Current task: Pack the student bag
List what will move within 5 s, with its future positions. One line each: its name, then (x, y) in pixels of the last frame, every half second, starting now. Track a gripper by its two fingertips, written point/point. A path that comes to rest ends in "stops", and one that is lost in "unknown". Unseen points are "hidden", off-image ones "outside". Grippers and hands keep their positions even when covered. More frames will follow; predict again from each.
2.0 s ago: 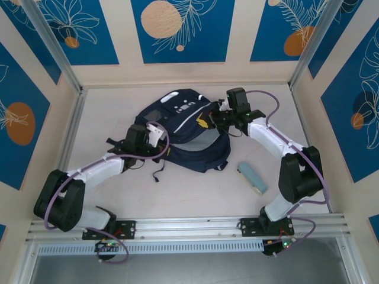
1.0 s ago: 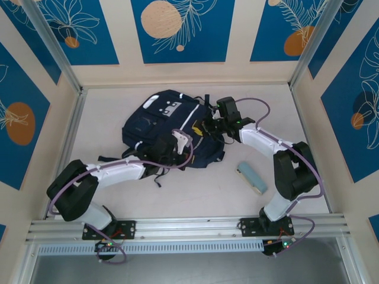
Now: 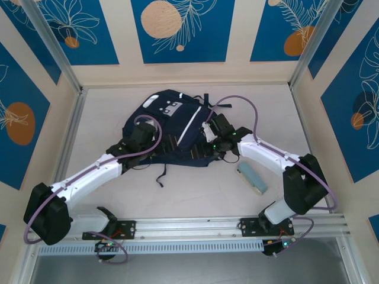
navy blue backpack: (173, 130) (173, 130) (173, 130) (173, 130) (173, 130) (170, 130) (169, 130) (168, 130) (168, 130) (166, 131) (165, 132)
robot's left gripper: (156, 146)/(172, 141) (171, 153)/(179, 147) (174, 149)/(180, 142) (174, 150)/(178, 143) (176, 141)/(176, 141) (169, 135)/(169, 135) (167, 133)/(167, 133) (166, 132)/(166, 132) (165, 133)/(165, 133) (162, 135)/(162, 135) (145, 135)/(148, 132)
robot's right gripper: (195, 154)/(207, 152) (193, 143)/(203, 144) (198, 141)/(207, 143) (198, 141)/(207, 143) (198, 141)/(206, 142) (187, 147)/(197, 144) (184, 151)/(192, 148) (182, 152)/(186, 150) (190, 148)/(190, 148) (198, 145)/(199, 145) (173, 158)/(173, 158)

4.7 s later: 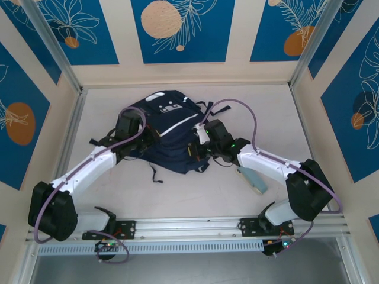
navy blue backpack: (165, 131) (166, 132) (166, 133) (166, 133) (166, 133) (165, 133) (155, 132) (149, 131) stops
robot's left gripper: (157, 136)/(157, 136) (134, 135)/(140, 129) (139, 146)/(144, 138) (140, 148)/(144, 141) (144, 146)/(144, 146) (142, 147)/(142, 147) (128, 150)/(134, 143) (134, 151)/(138, 144) (138, 149)/(138, 149) stops
robot's right gripper: (190, 150)/(190, 150) (162, 156)/(162, 156) (156, 154)/(156, 154) (155, 154)/(155, 154) (157, 155)/(157, 155) (190, 150)/(190, 150) (168, 151)/(168, 151) (156, 154)/(156, 154) (166, 153)/(166, 152) (180, 140)/(180, 140) (185, 136)/(185, 136)

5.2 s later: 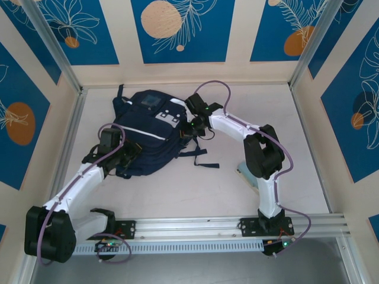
navy blue backpack: (149, 131) (161, 132) (163, 133) (163, 132) (163, 131) stops
robot's left gripper: (138, 151)/(138, 150) (129, 145)/(140, 138) (143, 130)/(154, 125) (154, 127)/(161, 124) (154, 127)/(160, 124) (154, 127)/(160, 123) (164, 124)/(170, 122) (164, 126)/(170, 124) stops
robot's right gripper: (185, 135)/(185, 135) (195, 123)/(210, 123) (180, 125)/(194, 125) (177, 128)/(190, 127) (182, 144)/(190, 141) (187, 141)/(193, 138) (187, 141)/(190, 140) (188, 139)/(195, 135) (183, 144)/(190, 138) (187, 140)/(191, 137) (187, 137)/(188, 137)

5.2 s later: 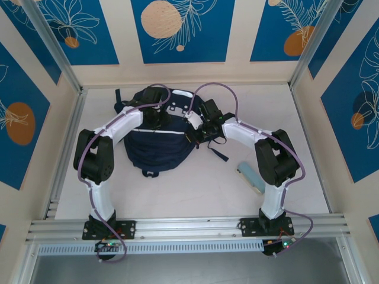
robot's left gripper: (161, 125)/(168, 123) (170, 123)/(174, 122) (174, 127)/(176, 126) (172, 124)/(179, 121) (165, 126)/(172, 123) (167, 131)/(172, 130) (169, 132)/(172, 131) (170, 129)/(174, 128) stops
robot's right gripper: (188, 137)/(188, 137) (187, 140)/(187, 140) (182, 148)/(182, 148) (187, 143)/(195, 139) (185, 145)/(193, 141) (183, 149)/(186, 147) (181, 154)/(182, 154) (187, 146)/(193, 142) (183, 148)/(189, 144) (185, 146)/(185, 146) (177, 149)/(177, 149)

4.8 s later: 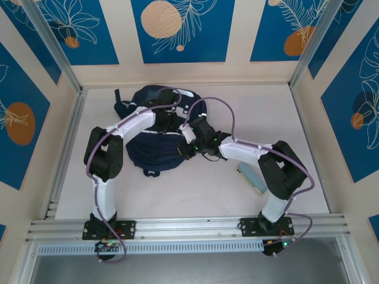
navy blue backpack: (163, 127) (163, 128) (163, 128) (163, 128) (163, 128) (163, 128) (164, 130) (172, 134) (177, 134) (179, 131) (181, 131)
robot's left gripper: (173, 129)/(173, 129) (168, 127)/(174, 124) (169, 142)/(179, 141) (175, 152)/(182, 151) (177, 148)/(179, 147) (176, 148)/(176, 148) (170, 148)/(170, 148) (161, 148)/(161, 148) (149, 146)/(149, 146) (150, 139)/(150, 139) (157, 143)/(163, 145)
robot's right gripper: (180, 149)/(180, 149) (178, 145)/(186, 142) (191, 140)/(203, 141) (201, 134)/(213, 138) (200, 136)/(212, 140) (191, 135)/(200, 141) (179, 138)/(182, 141) (197, 136)/(198, 136) (206, 135)/(206, 135) (205, 133)/(206, 133) (216, 125)/(232, 131)

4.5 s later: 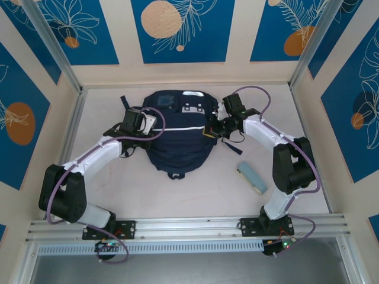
navy blue backpack: (179, 131) (181, 131) (184, 132) (185, 132) stops
light blue pencil case: (252, 178) (252, 178) (252, 178) (251, 179) (246, 180) (242, 182) (236, 173) (230, 161) (220, 146) (205, 135) (193, 126)
robot's left gripper: (150, 139)/(150, 139) (158, 143)/(163, 145) (143, 131)/(160, 136) (142, 130)/(161, 135) (142, 130)/(162, 135) (160, 127)/(178, 135) (185, 131)/(195, 144) (187, 132)/(189, 137) (190, 125)/(190, 125) (195, 114)/(195, 114) (196, 115)/(196, 115)
robot's right gripper: (205, 133)/(206, 133) (216, 125)/(231, 131) (237, 157)/(259, 163) (236, 170)/(256, 174) (241, 171)/(248, 173) (240, 174)/(247, 177) (240, 167)/(246, 170) (238, 161)/(244, 164) (225, 139)/(228, 143) (206, 123)/(208, 128) (196, 117)/(199, 124)

